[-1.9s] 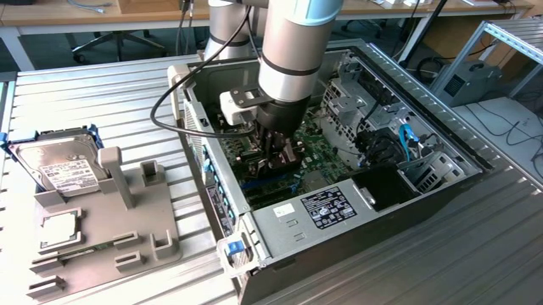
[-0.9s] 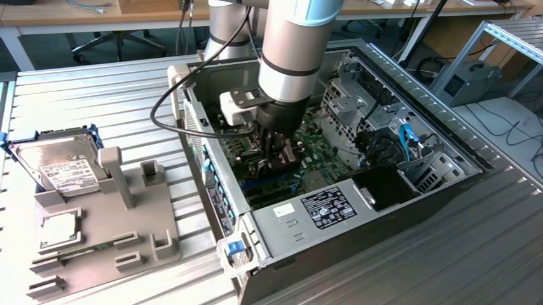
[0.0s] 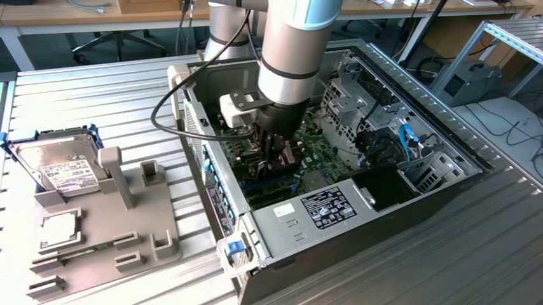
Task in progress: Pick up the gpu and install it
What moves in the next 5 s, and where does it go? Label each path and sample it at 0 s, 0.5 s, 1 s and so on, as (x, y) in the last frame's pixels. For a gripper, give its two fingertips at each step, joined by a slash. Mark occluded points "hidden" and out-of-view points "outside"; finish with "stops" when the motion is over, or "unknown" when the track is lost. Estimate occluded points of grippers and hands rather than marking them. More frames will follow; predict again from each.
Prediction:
gripper: (266, 165)/(270, 172) (266, 165)/(270, 172) (265, 162)/(271, 175) (265, 159)/(272, 171) (267, 150)/(274, 163) (268, 147)/(274, 159) (271, 151)/(274, 155) (281, 151)/(281, 151) (285, 150)/(286, 150) (286, 150)/(286, 150) (263, 160)/(263, 160)

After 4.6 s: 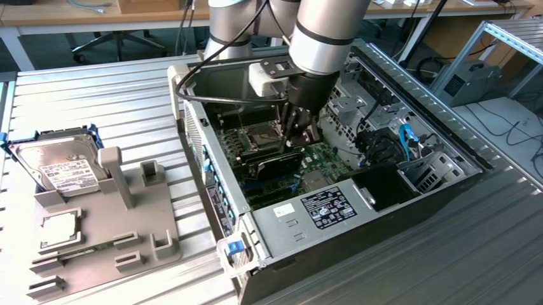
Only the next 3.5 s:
gripper: (285, 150)/(285, 150) (261, 161)/(261, 162) (258, 161)/(258, 161) (262, 150)/(262, 151) (270, 148)/(270, 149) (279, 146)/(279, 146) (288, 144)/(288, 144) (292, 142)/(292, 143)

